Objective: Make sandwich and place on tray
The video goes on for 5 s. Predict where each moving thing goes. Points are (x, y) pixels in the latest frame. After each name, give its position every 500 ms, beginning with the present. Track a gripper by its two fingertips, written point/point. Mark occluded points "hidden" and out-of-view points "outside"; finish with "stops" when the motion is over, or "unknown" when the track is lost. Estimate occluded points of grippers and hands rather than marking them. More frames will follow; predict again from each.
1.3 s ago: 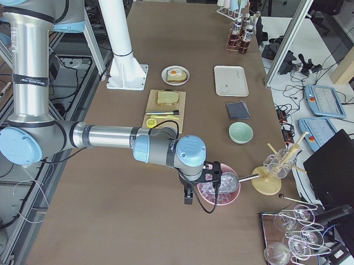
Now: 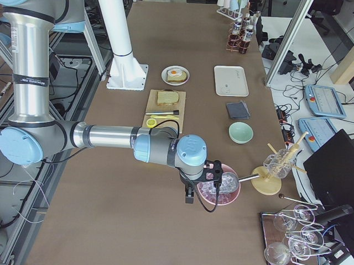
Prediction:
robot's right gripper: (191, 176)/(190, 197) (191, 175)/(190, 197) (192, 173)/(191, 195) (191, 174)/(191, 195) (192, 173)/(191, 194) (192, 172)/(191, 194) (191, 173)/(190, 194) (190, 172)/(190, 194) (191, 172)/(191, 193) (192, 171)/(192, 192) (194, 165)/(195, 186)

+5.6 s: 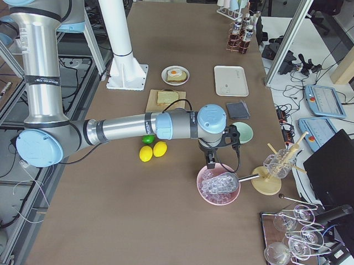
robot's left gripper: outside/(200, 0) (200, 8)/(199, 9) (200, 16)/(200, 16) (197, 32)/(199, 33) (195, 38)/(196, 38) (195, 38)/(196, 38) stops
robot's right gripper: (206, 144)/(209, 163) (210, 120)/(213, 138) (208, 102)/(209, 119) (197, 88)/(197, 103) (181, 82)/(181, 95) (173, 78)/(173, 90) (173, 82)/(173, 93) (171, 90)/(170, 102) (167, 94)/(166, 105) (166, 98)/(165, 104) (167, 99)/(167, 100)

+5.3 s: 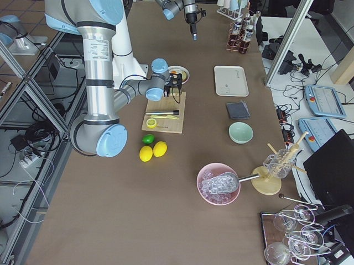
plain bread slice: (170, 89) (173, 82) (175, 77) (176, 75) (177, 74) (177, 73) hidden hidden hidden (177, 73) (177, 72)
robot's left gripper: (193, 39)/(194, 40) (193, 39)/(194, 40) (193, 40)/(194, 40) (193, 40)/(195, 41) (193, 41)/(195, 42) (194, 42)/(196, 43) (190, 48)/(191, 49) (180, 58)/(180, 60) (176, 63)/(175, 65) (175, 66)/(175, 67) (175, 67)/(175, 67)
robot's right gripper: (169, 93)/(168, 94) (173, 78)/(173, 79) (173, 71)/(173, 72) (174, 70)/(174, 71) (178, 74)/(178, 75) (182, 68)/(182, 77) (189, 63)/(188, 76) (197, 63)/(196, 76) stops

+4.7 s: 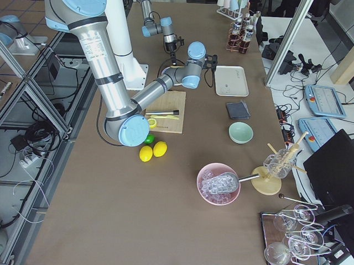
plain bread slice: (177, 73) (177, 71) (177, 69) (190, 64) (208, 63) (222, 66) (235, 70) (234, 71) stops
round white plate: (175, 76) (176, 74) (176, 73) (188, 69) (206, 68) (219, 72) (232, 75) (232, 76) stops
robot's left gripper: (175, 66)/(174, 67) (174, 67)/(174, 67) (174, 67)/(174, 67) (184, 62)/(184, 62) (204, 54)/(204, 54) (219, 63)/(219, 63) (223, 68)/(223, 68) (221, 70)/(222, 71) (221, 65)/(226, 67) (221, 53)/(225, 55) (216, 29)/(219, 33)
robot's right gripper: (199, 64)/(198, 78) (199, 65)/(198, 79) (199, 66)/(198, 80) (198, 67)/(196, 81) (196, 67)/(195, 81) (196, 68)/(195, 82) (197, 69)/(195, 83) (198, 70)/(196, 84) (199, 70)/(197, 84) (203, 70)/(201, 84) (212, 83)/(211, 97)

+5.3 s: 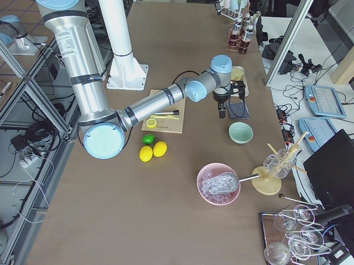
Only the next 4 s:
robot's left gripper: (216, 10)/(218, 15) outside outside outside outside outside outside stops
robot's right gripper: (220, 104)/(221, 118) (222, 146)/(229, 162) (210, 173)/(214, 193) (193, 186)/(194, 208) (191, 185)/(192, 207) (196, 181)/(195, 203) (198, 178)/(198, 200) (198, 178)/(199, 199) (203, 173)/(205, 194)

